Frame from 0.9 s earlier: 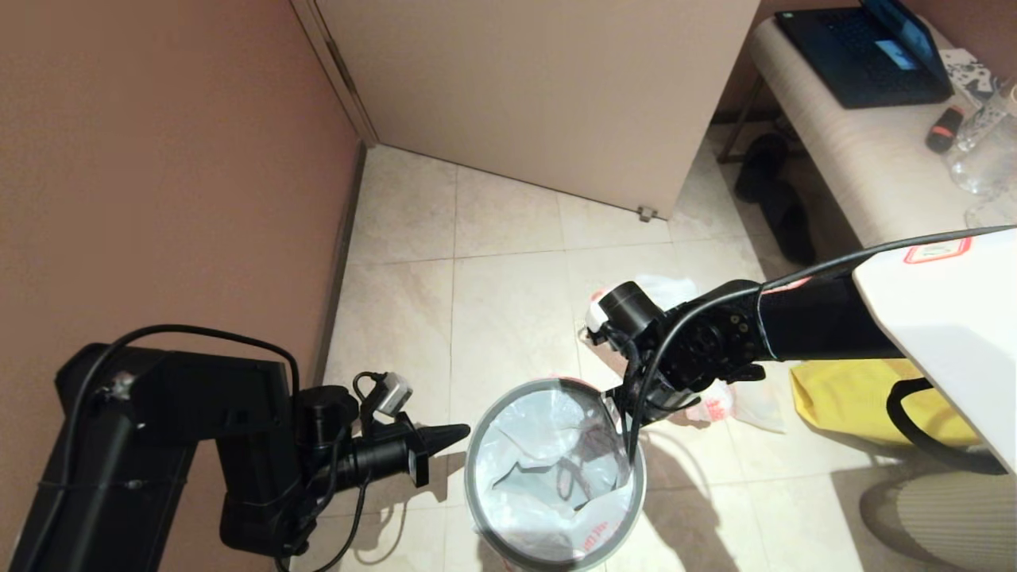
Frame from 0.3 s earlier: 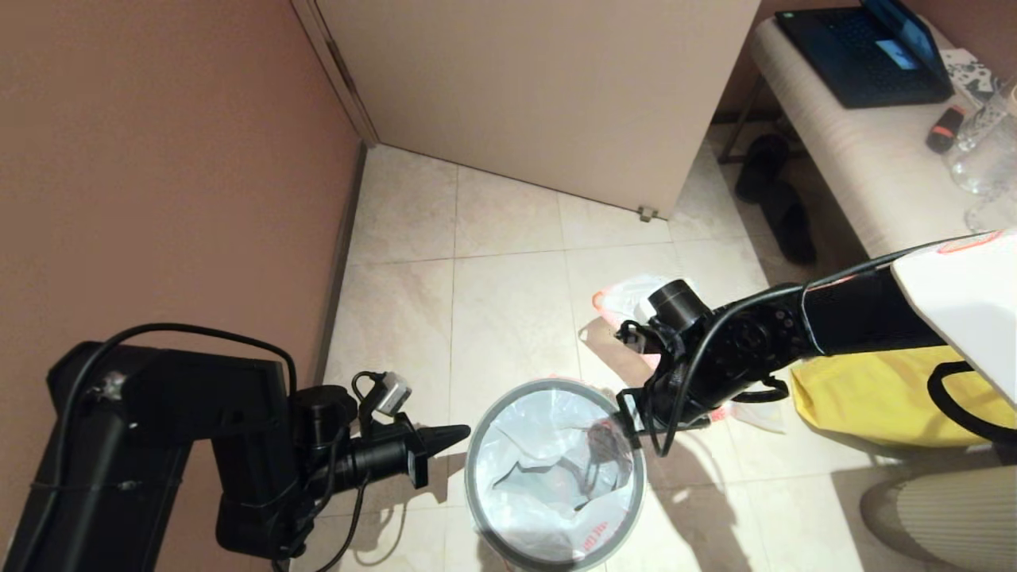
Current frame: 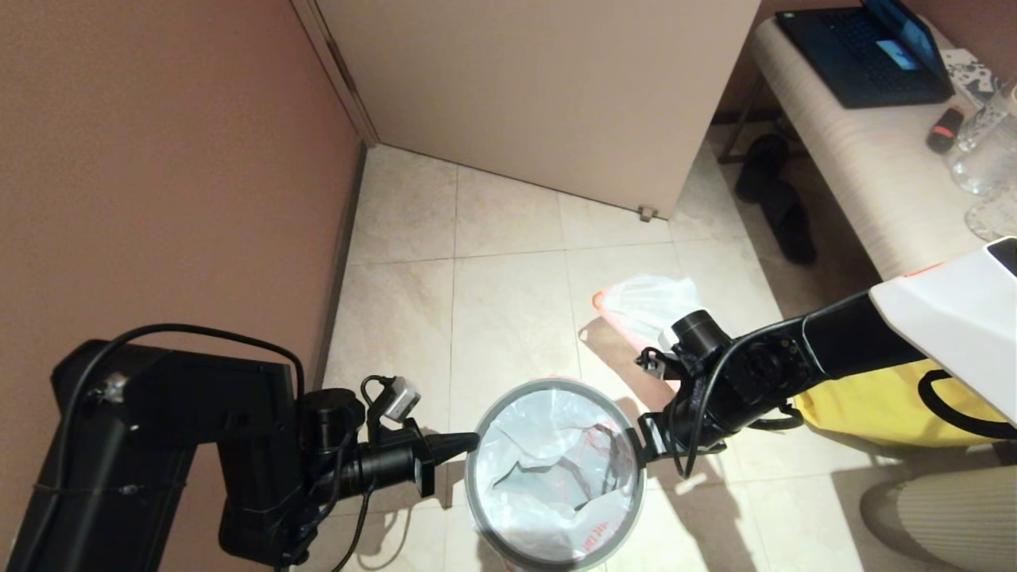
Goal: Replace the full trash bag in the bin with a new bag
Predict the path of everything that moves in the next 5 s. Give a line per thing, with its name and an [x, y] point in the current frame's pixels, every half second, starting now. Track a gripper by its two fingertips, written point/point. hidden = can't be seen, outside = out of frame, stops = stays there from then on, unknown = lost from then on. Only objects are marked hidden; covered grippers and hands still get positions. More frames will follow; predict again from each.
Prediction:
robot's left gripper: [473, 439]/[474, 439] [476, 446]/[477, 446] [479, 454]/[479, 454] [479, 452]/[480, 453] [480, 452]/[480, 453] [474, 441]/[475, 442] [455, 395]/[456, 396] [407, 385]/[408, 386] [313, 386]/[315, 386] [67, 373]/[69, 373] outside
robot's right gripper: [644, 455]/[646, 455] [643, 467]/[644, 467] [638, 464]/[640, 464] [633, 460]/[634, 459] [629, 458]/[631, 458] [626, 452]/[627, 452] [646, 445]/[647, 445] [745, 443]/[747, 443] [927, 451]/[930, 451] outside outside

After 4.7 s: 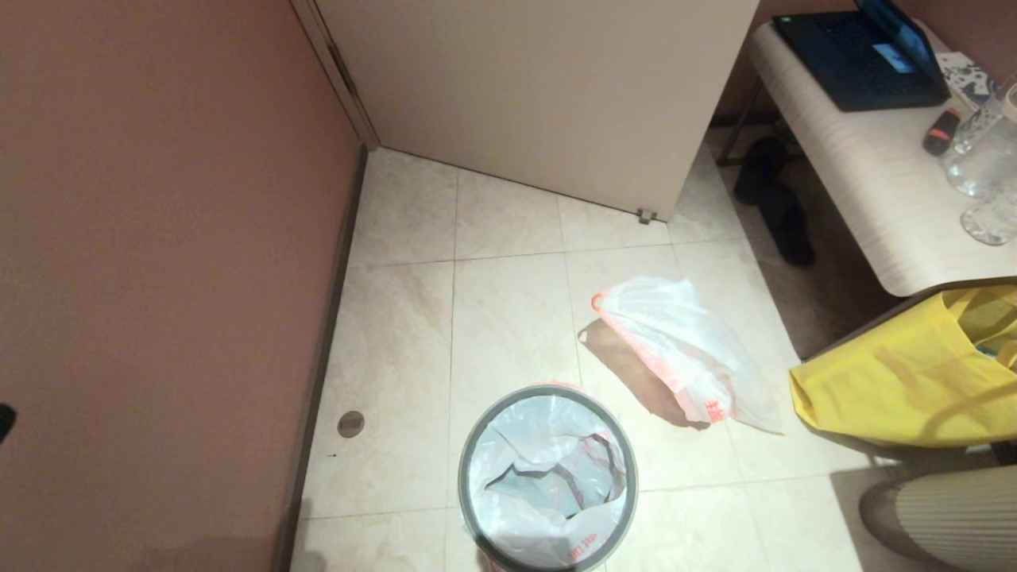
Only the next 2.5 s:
robot's left gripper: outside/[1, 414] outside outside outside stops

